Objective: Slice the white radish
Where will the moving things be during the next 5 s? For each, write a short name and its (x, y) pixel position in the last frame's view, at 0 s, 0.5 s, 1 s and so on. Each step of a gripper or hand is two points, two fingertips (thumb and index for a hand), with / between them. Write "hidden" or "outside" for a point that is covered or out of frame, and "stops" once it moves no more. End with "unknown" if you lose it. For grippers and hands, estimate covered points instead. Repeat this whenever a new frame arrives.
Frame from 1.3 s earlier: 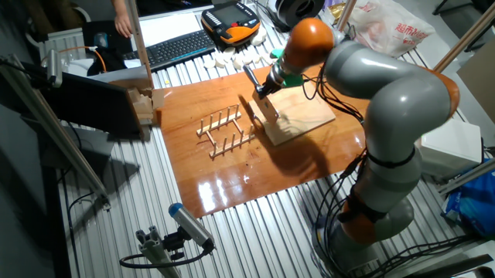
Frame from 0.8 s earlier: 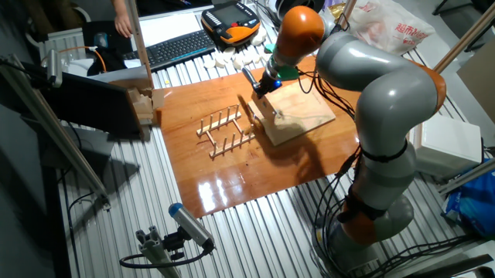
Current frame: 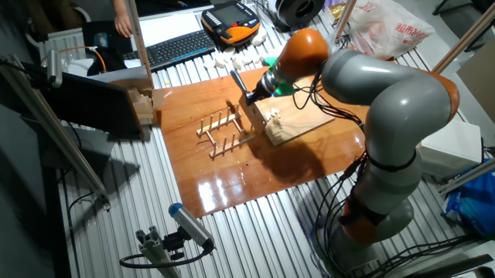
steel cleaver: (251, 108) (247, 111) (245, 113) (243, 114) (241, 115) stops
human hand: (132, 31)/(130, 36) (132, 31)/(130, 36) (132, 31)/(130, 36) (132, 31)/(130, 36) (132, 31)/(130, 36) (132, 31)/(130, 36) (132, 31)/(130, 36) (132, 31)/(130, 36) (132, 31)/(130, 36) (132, 31)/(130, 36) (149, 33)/(147, 40)
gripper: (248, 102)/(248, 102) (245, 106)/(245, 106) (243, 108)/(244, 108) (240, 110)/(241, 110) (238, 110)/(239, 110) (237, 111)/(237, 111) (236, 113)/(236, 113) (235, 113)/(237, 112) (236, 111)/(242, 109) (249, 100)/(254, 98) (266, 92)/(266, 92)

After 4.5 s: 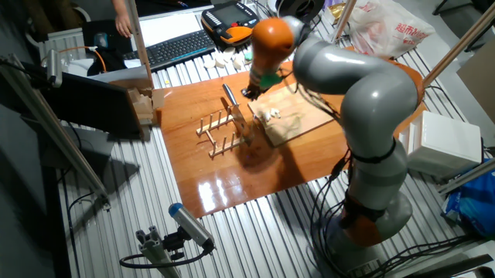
human hand: (132, 31)/(130, 36) (149, 33)/(147, 40) (166, 35)/(163, 43) (183, 37)/(180, 46) (190, 34)/(189, 42) (196, 30)/(197, 37) (197, 29)/(199, 36) (197, 29)/(199, 36) (168, 33)/(168, 39) (132, 37)/(129, 43) (111, 40)/(106, 46)
gripper: (249, 100)/(254, 98) (266, 92)/(266, 92) (269, 90)/(269, 90) (268, 91)/(268, 91) (265, 91)/(265, 91) (265, 91)/(265, 91) (265, 91)/(265, 91) (264, 92)/(264, 92) stops

